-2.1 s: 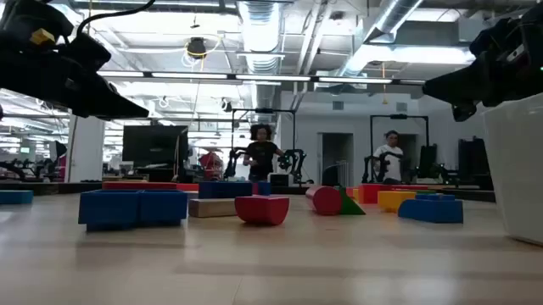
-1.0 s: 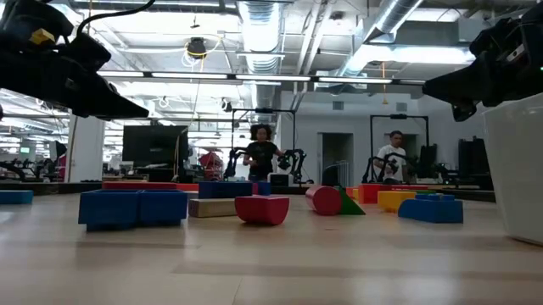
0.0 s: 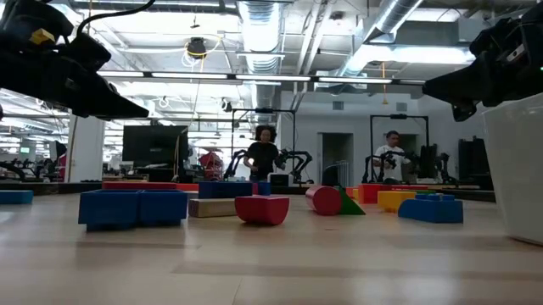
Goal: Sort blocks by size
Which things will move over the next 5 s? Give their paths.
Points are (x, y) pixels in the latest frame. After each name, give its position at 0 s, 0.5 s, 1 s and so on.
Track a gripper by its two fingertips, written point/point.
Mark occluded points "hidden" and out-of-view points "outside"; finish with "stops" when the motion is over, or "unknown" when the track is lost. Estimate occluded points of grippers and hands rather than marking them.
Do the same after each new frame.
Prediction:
flat teal block: (12, 197) (12, 197) (12, 197) (12, 197) (12, 197) (12, 197) (12, 197) (11, 197) (9, 197) (29, 186) (187, 97)
robot's left gripper: (143, 121)/(143, 121) (145, 118)/(144, 118) (147, 114)/(147, 113) (150, 90)/(150, 88) (155, 89)/(155, 87) (123, 133)/(123, 121) (17, 165)/(12, 163) (3, 183)/outside outside (60, 177)/(52, 180) (207, 76)/(207, 74)
robot's right gripper: (425, 87)/(422, 91) (425, 87)/(422, 91) (424, 87)/(422, 91) (424, 55)/(420, 62) (406, 65)/(404, 71) (371, 58)/(365, 76) (359, 70)/(356, 85) (359, 53)/(355, 72) (361, 43)/(356, 64) (364, 41)/(358, 62) (349, 48)/(347, 67)

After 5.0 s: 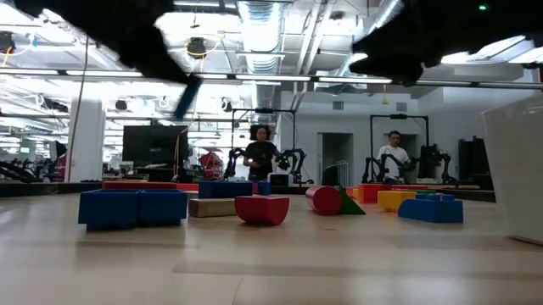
flat teal block: (187, 97) (246, 36) (257, 33) (253, 42) (252, 35) (272, 32) (382, 33) (492, 34) hidden hidden hidden
robot's left gripper: (207, 76)/(207, 74) (260, 11)/(259, 3) (267, 9)/(267, 1) (261, 26)/(261, 21) (262, 21)/(261, 15) (262, 18)/(261, 11) (256, 38)/(256, 25) (250, 49)/(249, 39) (227, 91)/(222, 85) (175, 131)/(168, 127) (213, 151)/(218, 143)
robot's right gripper: (349, 48)/(347, 67) (273, 61)/(281, 69) (246, 55)/(255, 61) (263, 84)/(269, 88) (243, 45)/(250, 56) (239, 36)/(244, 44) (311, 47)/(311, 54) outside/(538, 46) outside (431, 78)/(423, 92) (374, 98)/(383, 101)

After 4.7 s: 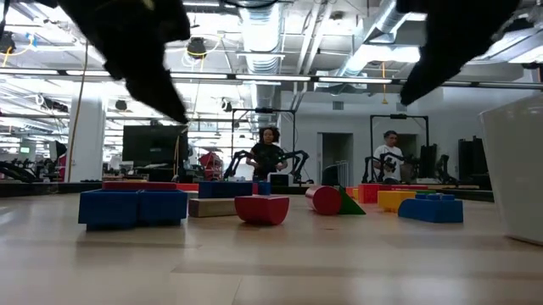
dark blue rectangular block: (226, 191) (226, 191) (227, 177) (229, 163) (263, 103) hidden hidden hidden hidden (537, 58) hidden
robot's left gripper: (191, 120)/(191, 111) (228, 168)/(236, 165) (213, 200)/(218, 202) (215, 193)/(216, 195) (272, 105)/(273, 102) (301, 36)/(301, 28) (301, 17)/(300, 8) (303, 8)/outside (288, 58)/(292, 47) (253, 65)/(252, 58) (246, 77)/(244, 74)
robot's right gripper: (395, 99)/(398, 103) (378, 97)/(385, 99) (384, 93)/(389, 96) (393, 90)/(396, 92) (399, 57)/(398, 66) outside outside outside outside (524, 11)/(503, 33) (536, 48)/(511, 77)

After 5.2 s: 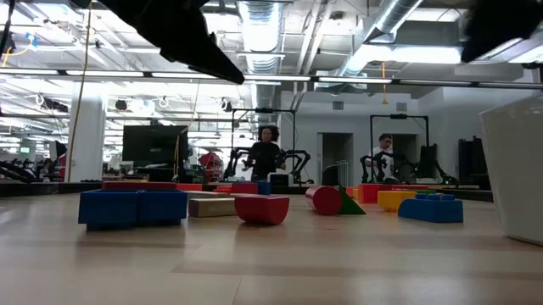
yellow toy brick: (396, 201) (396, 201) (396, 201) (396, 201) (396, 201) (396, 201) (396, 201) (411, 190) (507, 93) hidden hidden
robot's left gripper: (243, 82)/(240, 80) (236, 93)/(233, 92) (232, 97)/(229, 96) (232, 97)/(229, 96) (232, 98)/(229, 97) (208, 76)/(206, 73) (198, 78)/(195, 74) (198, 78)/(195, 74) (197, 79)/(194, 75) (199, 77)/(196, 73) (200, 75)/(197, 71)
robot's right gripper: (452, 44)/(449, 67) (390, 138)/(400, 145) (398, 184)/(404, 184) (399, 185)/(402, 185) (414, 161)/(384, 162) (419, 191)/(375, 184) (416, 209)/(380, 198) (434, 190)/(416, 188) outside/(525, 101) outside outside

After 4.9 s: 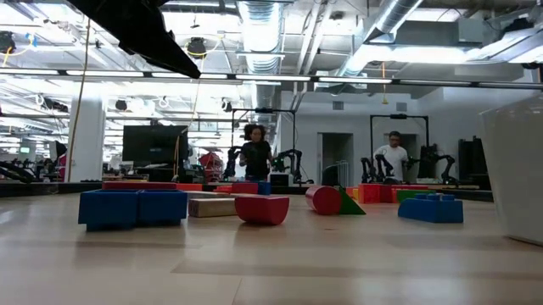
green block: (416, 197) (416, 197) (416, 197) (416, 197) (416, 197) (467, 175) hidden hidden hidden hidden hidden
robot's left gripper: (200, 75)/(197, 71) (200, 75)/(197, 70) (186, 86)/(181, 83) (186, 86)/(181, 82) (185, 87)/(179, 83) (178, 94)/(172, 90) (184, 98)/(178, 96) (194, 84)/(188, 80) (192, 86)/(186, 83) (187, 92)/(181, 89) (187, 92)/(181, 89)
robot's right gripper: outside (474, 123)/(470, 118) (426, 173)/(436, 169) (412, 187)/(423, 183) (412, 208)/(420, 201) (477, 177)/(477, 173) outside outside (537, 106)/outside (418, 143)/(411, 150) (412, 170)/(400, 175)

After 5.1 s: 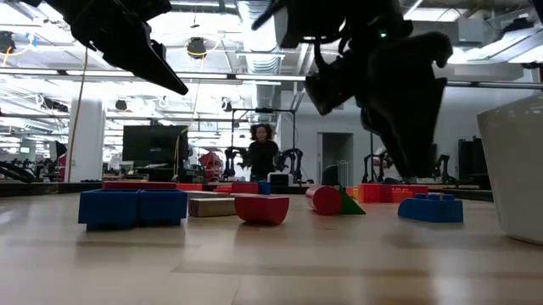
blue curved studded brick: (431, 209) (416, 205) (404, 201) (404, 201) (404, 201) (404, 201) (451, 139) hidden hidden hidden hidden
robot's left gripper: (187, 92)/(181, 89) (187, 92)/(181, 89) (185, 94)/(179, 92) (182, 98)/(175, 95) (176, 104)/(169, 102) (176, 103)/(169, 102) (180, 99)/(174, 97) (187, 92)/(181, 88) (191, 87)/(185, 84) (191, 86)/(186, 83) (181, 107)/(175, 106)
robot's right gripper: (426, 174)/(411, 176) (429, 201)/(400, 187) (407, 172)/(390, 158) (424, 171)/(377, 167) (432, 203)/(386, 196) (418, 207)/(393, 204) (466, 139)/(439, 136) outside outside (487, 87)/(482, 85) (417, 148)/(422, 144)

